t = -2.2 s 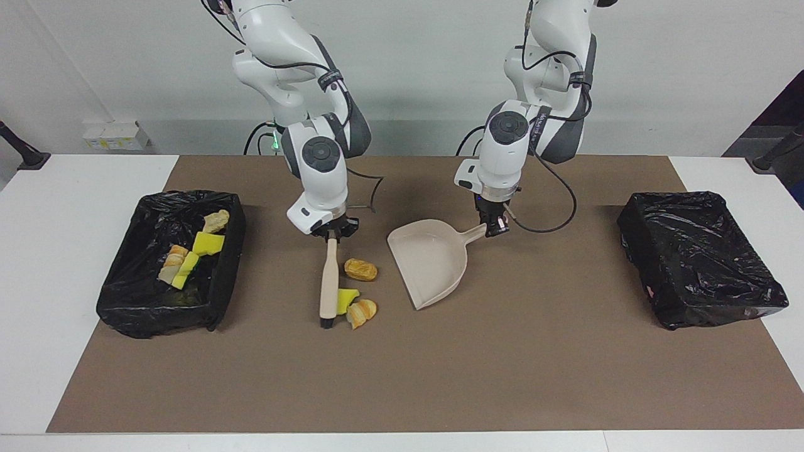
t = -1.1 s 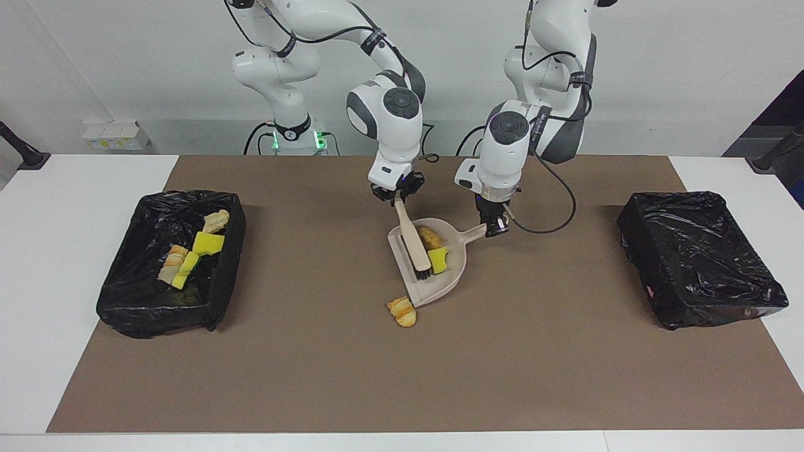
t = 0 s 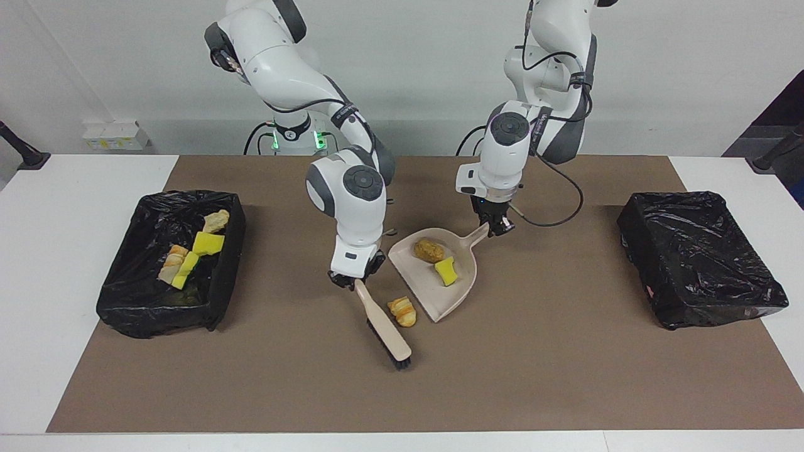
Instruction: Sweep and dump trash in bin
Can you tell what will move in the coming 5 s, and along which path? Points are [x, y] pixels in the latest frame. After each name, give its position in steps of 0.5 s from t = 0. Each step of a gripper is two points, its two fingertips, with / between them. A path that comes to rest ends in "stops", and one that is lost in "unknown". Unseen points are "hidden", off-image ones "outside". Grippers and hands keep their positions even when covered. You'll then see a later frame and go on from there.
beige hand brush: [383, 324] [391, 296] [400, 271] [400, 254] [391, 236] [411, 209] [424, 201] stops
beige dustpan: [436, 269] [437, 269] [438, 270] [444, 275] [473, 276] [540, 258] [636, 233] [725, 214] [755, 215] [746, 221] [754, 217]
brown bread roll: [428, 251] [429, 252] [430, 251] [435, 250] [462, 251] [524, 231] [616, 207] [703, 189] [728, 192] [688, 213] [676, 219]
yellow sponge piece: [446, 271] [447, 272] [450, 272] [460, 273] [490, 275] [554, 259] [649, 237] [738, 219] [767, 220] [739, 230] [745, 228]
striped croissant piece: [402, 311] [413, 296] [425, 280] [438, 270] [466, 273] [529, 254] [622, 231] [709, 213] [729, 218] [681, 239] [672, 242]
robot's left gripper: [483, 228]/[491, 236] [484, 228]/[491, 236] [484, 228]/[491, 235] [487, 229]/[495, 237] [516, 233]/[525, 241] [589, 213]/[599, 222] [688, 188]/[698, 198] [789, 166]/[802, 176] outside outside outside
robot's right gripper: [351, 288]/[360, 284] [348, 268]/[356, 264] [377, 234]/[385, 230] [373, 223]/[381, 220] [360, 196]/[369, 194] [401, 166]/[410, 166] [425, 165]/[434, 166] [422, 170]/[430, 171] [419, 177]/[427, 177] stops

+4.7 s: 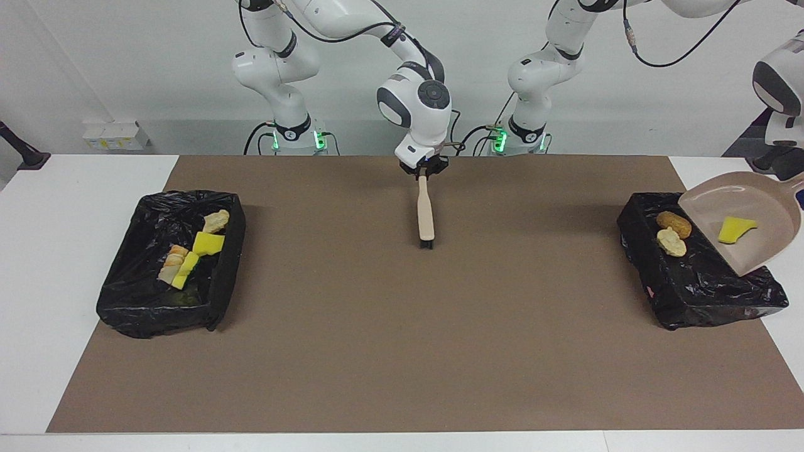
beige dustpan: [745, 220] [747, 221] [712, 236] [703, 239] [747, 227] [772, 220] [780, 222] [759, 231] [704, 247] [595, 259] [492, 274]
yellow sponge piece: [736, 229] [735, 233] [688, 248] [677, 248] [723, 239] [738, 236] [738, 256] [733, 267] hidden [732, 269] [732, 269]
robot's left gripper: outside outside [773, 184]/[788, 193] [751, 183]/[766, 192] [795, 161]/outside outside outside outside [782, 181]/[798, 190] [638, 190]/[653, 197] [501, 199]/[515, 203]
robot's right gripper: [417, 179]/[426, 179] [417, 181]/[429, 180] [411, 191]/[435, 192] [365, 196]/[400, 200] [304, 188]/[341, 195] [294, 189]/[332, 195] [251, 181]/[293, 186] [217, 171]/[260, 178] [206, 174]/[249, 182] [204, 175]/[248, 182] [195, 175]/[239, 183]

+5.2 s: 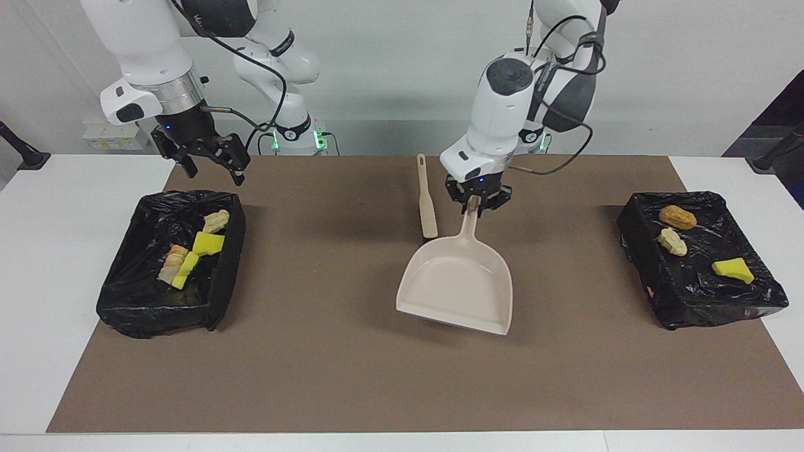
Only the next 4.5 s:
beige dustpan: [457, 280] [437, 310] [429, 311] stops
robot's left gripper: [469, 211]/[482, 214] [435, 247]/[447, 248] [420, 253]/[431, 253] [418, 253]/[436, 254] [440, 245]/[476, 244] [519, 230]/[559, 234] [563, 213]/[606, 217] [596, 175]/[642, 176] [621, 139]/[668, 139] [632, 154]/[677, 153]

